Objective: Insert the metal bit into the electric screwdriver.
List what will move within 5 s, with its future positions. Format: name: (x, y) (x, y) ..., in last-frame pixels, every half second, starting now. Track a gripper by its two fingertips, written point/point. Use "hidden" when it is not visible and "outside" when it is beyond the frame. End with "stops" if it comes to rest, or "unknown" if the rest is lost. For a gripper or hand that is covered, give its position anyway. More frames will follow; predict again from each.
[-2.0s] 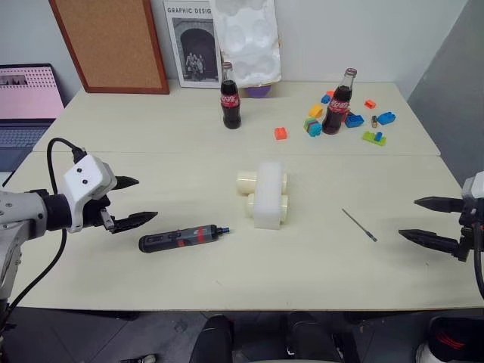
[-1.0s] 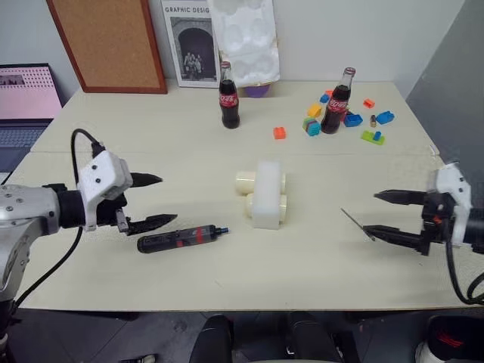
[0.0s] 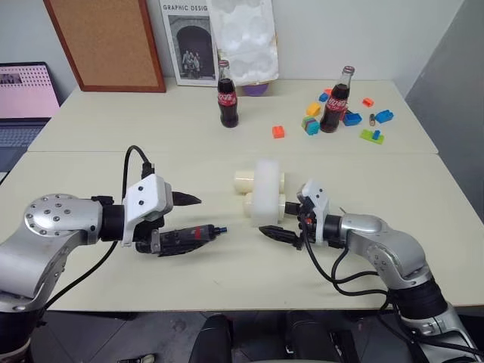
white foam block with cream tubes: (265, 194) (262, 189) (285, 179) (380, 164) (418, 167) stops
left gripper: (202, 201)/(208, 241) (205, 201)/(212, 240) (214, 186)/(226, 225) (264, 164)/(278, 201) (294, 154)/(309, 191) (279, 156)/(294, 192) (204, 165)/(219, 197) (194, 208)/(198, 244) (204, 220)/(208, 250) (207, 222)/(212, 246) (212, 222)/(217, 238)
right gripper: (274, 205)/(259, 228) (269, 203)/(256, 216) (280, 190)/(266, 203) (372, 163)/(352, 171) (410, 159)/(386, 163) (405, 168)/(373, 177) (361, 203)/(341, 228) (317, 204)/(311, 244) (309, 215)/(301, 255) (307, 219)/(298, 260) (307, 219)/(297, 261)

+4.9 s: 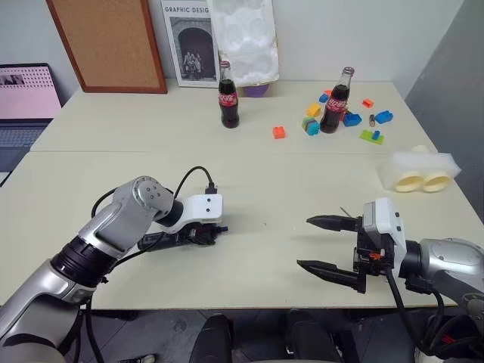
dark grey electric screwdriver: (182, 237) (193, 221) (258, 147) (263, 166) (263, 178) (257, 181) (252, 185) (255, 183) (256, 182) (256, 182) (257, 173)
thin metal bit: (358, 225) (358, 225) (358, 225) (358, 225) (358, 225) (358, 225) (358, 225) (358, 225) (358, 225) (354, 222) (335, 188)
left gripper: (210, 225)/(215, 242) (219, 211)/(224, 224) (271, 116)/(285, 132) (269, 136)/(286, 144) (265, 148)/(284, 157) (257, 153)/(275, 163) (249, 158)/(266, 168) (254, 156)/(271, 166) (255, 155)/(272, 165) (256, 155)/(273, 165) (256, 145)/(274, 154)
right gripper: (306, 220)/(296, 262) (310, 216)/(300, 257) (321, 191)/(310, 231) (325, 169)/(312, 209) (318, 177)/(306, 217) (334, 176)/(321, 211) (350, 175)/(335, 204) (363, 207)/(346, 227) (358, 218)/(349, 227) (353, 218)/(348, 221) (336, 185)/(333, 188)

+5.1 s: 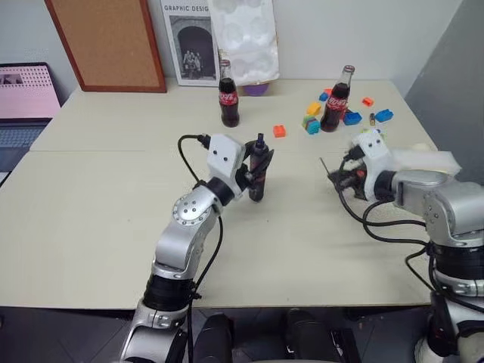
thin metal bit: (330, 177) (317, 106) (296, 89) (280, 97) (267, 104) (266, 107) (264, 106) (265, 113) (268, 110) (266, 113) (266, 114)
right gripper: (330, 174)/(327, 177) (318, 105)/(314, 108) (297, 88)/(293, 91) (281, 96)/(277, 99) (268, 103)/(264, 106) (267, 105)/(263, 108) (265, 104)/(261, 107) (265, 110)/(262, 113) (269, 108)/(265, 111) (266, 111)/(263, 114) (267, 116)/(263, 119)

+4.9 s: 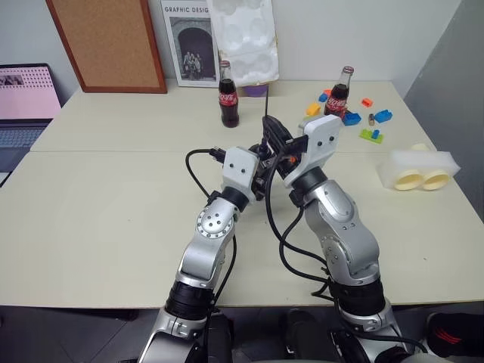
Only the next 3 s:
dark grey electric screwdriver: (261, 172) (261, 172) (259, 169) (257, 165) (224, 147) (223, 175) (228, 177)
thin metal bit: (266, 114) (267, 115) (269, 115) (270, 114) (269, 121) (276, 185) (283, 200)
left gripper: (258, 145)/(275, 153) (259, 145)/(276, 153) (258, 143)/(276, 150) (257, 140)/(275, 147) (240, 128)/(248, 143) (245, 171)/(242, 186) (252, 171)/(242, 206)
right gripper: (267, 115)/(263, 118) (268, 121)/(264, 124) (286, 113)/(271, 120) (307, 101)/(280, 113) (343, 119)/(317, 144) (337, 171)/(325, 204) (333, 185)/(326, 219)

